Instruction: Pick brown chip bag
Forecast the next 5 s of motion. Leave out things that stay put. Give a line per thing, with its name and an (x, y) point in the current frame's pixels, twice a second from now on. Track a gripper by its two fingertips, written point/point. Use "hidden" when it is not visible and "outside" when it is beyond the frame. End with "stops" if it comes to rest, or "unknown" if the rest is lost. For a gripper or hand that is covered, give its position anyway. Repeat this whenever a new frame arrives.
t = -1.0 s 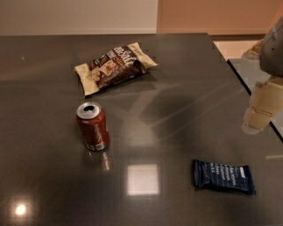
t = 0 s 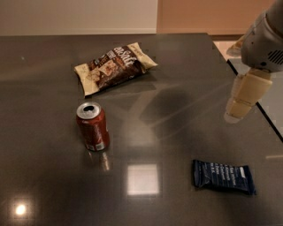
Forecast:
robot gripper: (230, 120)/(229, 52) (211, 109)/(213, 49) (195, 100)/(199, 45) (182, 93)/(187, 45) (171, 89)/(177, 46) (158, 85)/(166, 47) (146, 80)/(156, 47) (136, 79)/(145, 48) (127, 79)/(135, 50) (125, 75)/(132, 54) (125, 68)/(129, 58)

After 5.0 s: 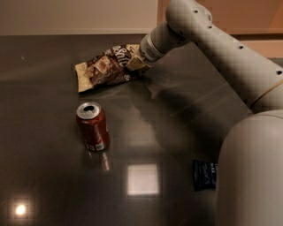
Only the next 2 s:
brown chip bag: (111, 68) (114, 66) (122, 64) (130, 54) (139, 38)
robot gripper: (125, 68)/(129, 58) (128, 62)/(130, 57) (135, 53)/(137, 49) (144, 39)/(146, 35) (153, 21)/(155, 17)

